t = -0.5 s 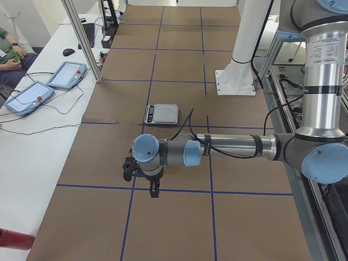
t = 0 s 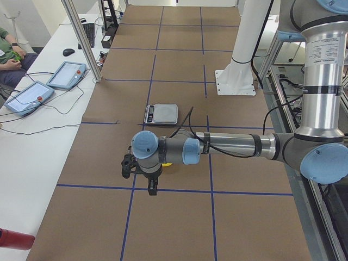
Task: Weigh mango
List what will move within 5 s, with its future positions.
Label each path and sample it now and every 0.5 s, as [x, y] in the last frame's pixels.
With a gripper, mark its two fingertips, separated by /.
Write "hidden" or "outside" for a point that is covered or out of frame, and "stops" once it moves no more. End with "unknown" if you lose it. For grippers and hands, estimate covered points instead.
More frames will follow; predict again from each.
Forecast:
yellow mango: [164, 160] [164, 160] [164, 160] [164, 160] [164, 160] [164, 160] [164, 157] [162, 141] [160, 120] [159, 105] [162, 107]
black robot gripper: [152, 195]/[153, 188] [152, 181]/[153, 174] [153, 167]/[153, 161] [156, 167]/[156, 161] [159, 167]/[160, 161] [162, 167]/[162, 160] [162, 164]/[163, 157] [161, 148]/[162, 142] [159, 127]/[160, 121] [158, 111]/[159, 106] [161, 113]/[161, 108]

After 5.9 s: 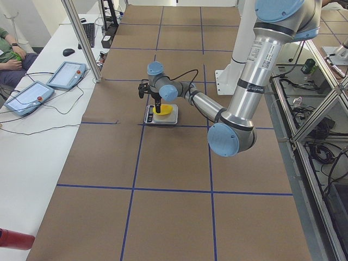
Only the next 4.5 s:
black robot gripper: [158, 113]/[159, 108] [146, 116]/[147, 111] [133, 134]/[136, 129] [135, 176]/[138, 170] [139, 184]/[141, 178] [142, 192]/[144, 186] [145, 198]/[146, 191] stops

